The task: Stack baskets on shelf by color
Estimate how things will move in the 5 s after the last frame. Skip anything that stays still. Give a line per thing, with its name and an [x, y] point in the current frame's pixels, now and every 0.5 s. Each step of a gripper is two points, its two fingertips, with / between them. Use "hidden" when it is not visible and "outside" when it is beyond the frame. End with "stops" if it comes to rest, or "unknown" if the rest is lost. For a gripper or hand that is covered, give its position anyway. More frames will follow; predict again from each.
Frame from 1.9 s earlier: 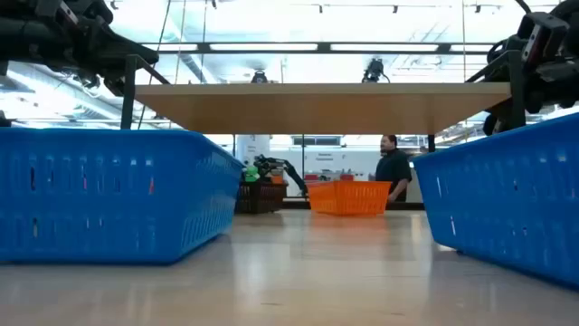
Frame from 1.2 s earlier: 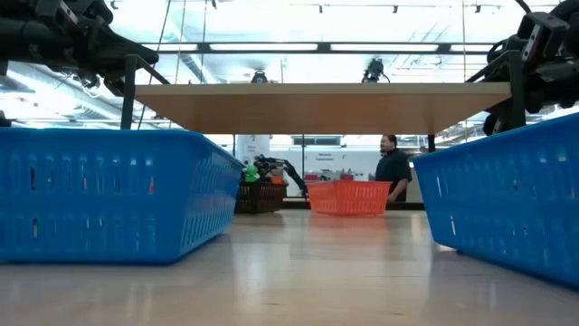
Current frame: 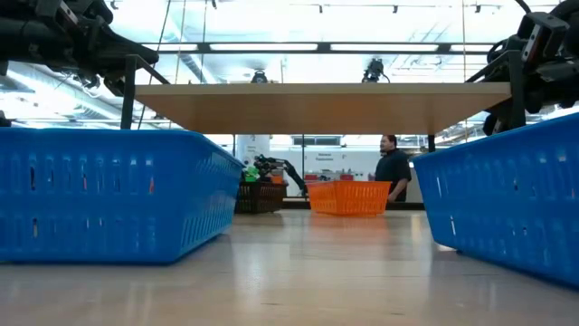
robot's left gripper: [160, 59]/[159, 57] [160, 59]/[159, 57] [162, 56]/[160, 53] [162, 56]/[161, 53] [163, 45]/[162, 42] [162, 28]/[161, 24] [164, 77]/[164, 70] [140, 95]/[145, 86] [138, 96]/[144, 87] [121, 114]/[130, 107] [104, 147]/[112, 146]
robot's right gripper: [453, 100]/[452, 101] [453, 100]/[452, 101] [453, 100]/[452, 101] [453, 100]/[452, 101] [452, 100]/[452, 101] [452, 100]/[452, 101] [449, 103]/[449, 104] [445, 100]/[445, 101] [456, 119]/[455, 124] [448, 132]/[456, 137] [441, 38]/[449, 44]

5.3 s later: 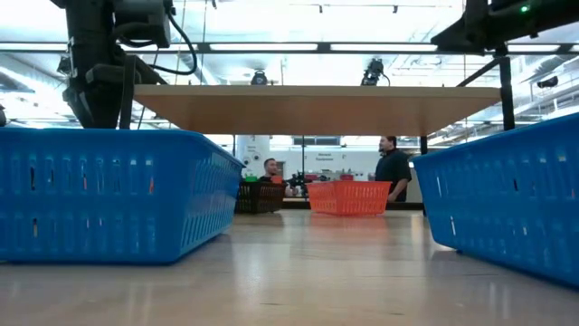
red plastic basket: [116, 196] [116, 196] [116, 196] [116, 196] [114, 175] [130, 114] [213, 34] [244, 22] [241, 53] [252, 60] [250, 63]
robot's left gripper: [104, 147]/[112, 146] [105, 156]/[115, 155] [99, 170]/[109, 170] [94, 183]/[99, 187] [83, 170]/[83, 170] [120, 99]/[121, 99] [202, 5]/[202, 4] [210, 12]/[207, 13] [200, 61]/[196, 62] [212, 51]/[205, 53] [244, 26]/[229, 38]
robot's right gripper: [429, 44]/[435, 49] [415, 47]/[421, 53] stops

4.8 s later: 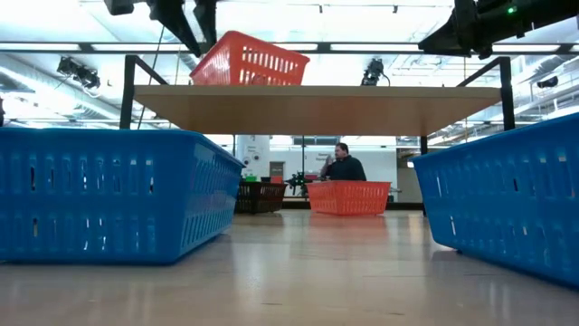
red plastic basket: [250, 63] [250, 63] [250, 63] [225, 59] [192, 56] [201, 66] [202, 69] [209, 67] stops
robot's left gripper: [218, 52]/[202, 56] outside [268, 41]/[278, 29] [210, 73]/[216, 63] [196, 79]/[200, 74] [209, 93]/[214, 94] [226, 88]/[232, 84] [240, 79]/[248, 71] [235, 68]/[241, 61] outside outside
robot's right gripper: [418, 48]/[424, 52] [418, 48]/[423, 52] [418, 48]/[424, 53] [419, 51]/[425, 54] [419, 50]/[425, 54] [419, 50]/[425, 54] [419, 51]/[425, 55] [419, 50]/[425, 55] [419, 51]/[425, 55] [417, 50]/[421, 54] [413, 36]/[415, 43]

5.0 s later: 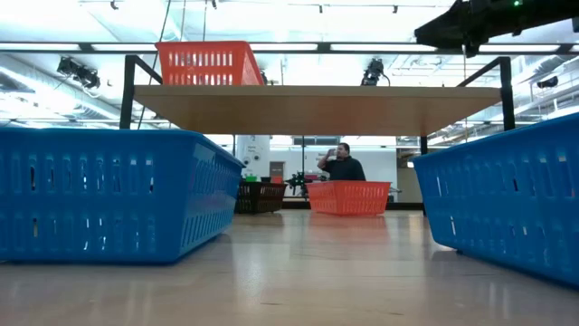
blue plastic basket: [107, 196] [107, 196] [107, 196] [144, 152] [279, 27] [312, 35] [314, 51] [313, 63] [317, 66] [314, 67] [311, 67]
robot's left gripper: outside [91, 30]/outside [105, 128]/[38, 99] [90, 199]/[64, 202] outside outside [310, 47]/[310, 47] [306, 50]/[307, 48] stops
robot's right gripper: [413, 36]/[415, 43] [414, 44]/[418, 49] stops

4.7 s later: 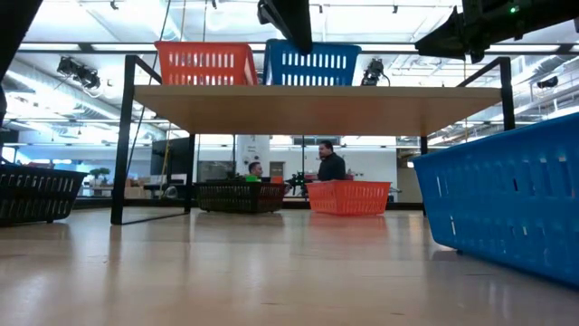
robot's left gripper: [305, 52]/[306, 50] [303, 50]/[303, 47] [296, 47]/[296, 44] outside outside outside outside outside outside outside outside
robot's right gripper: [414, 48]/[418, 53] [414, 48]/[418, 53] [414, 48]/[418, 53] [417, 38]/[421, 44] [420, 36]/[423, 43] [419, 23]/[422, 32] [420, 12]/[419, 24] [426, 15]/[422, 28] [426, 15]/[422, 28] [428, 23]/[424, 37] [431, 26]/[426, 40]

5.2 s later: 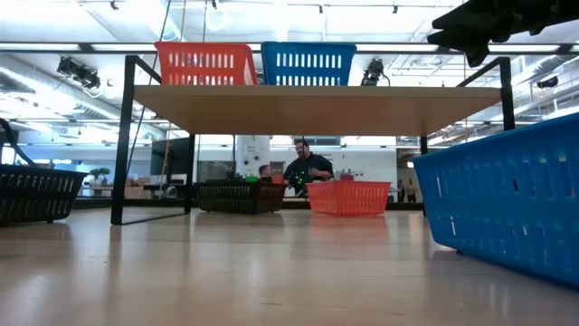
black plastic basket: hidden [140, 38] [249, 23] [296, 22] [343, 22] [391, 22] [394, 42] [397, 62] [398, 71] stops
robot's left gripper: outside outside outside outside outside [382, 11]/[382, 10] [390, 33]/[392, 32] [388, 36]/[396, 27] outside outside outside
robot's right gripper: [431, 27]/[426, 41] [434, 23]/[427, 37] [433, 23]/[427, 37] [427, 18]/[423, 31] [423, 18]/[423, 27] [432, 25]/[437, 33] [435, 26]/[439, 33] [435, 26]/[439, 33] [430, 15]/[430, 24] [406, 3]/[404, 14] outside

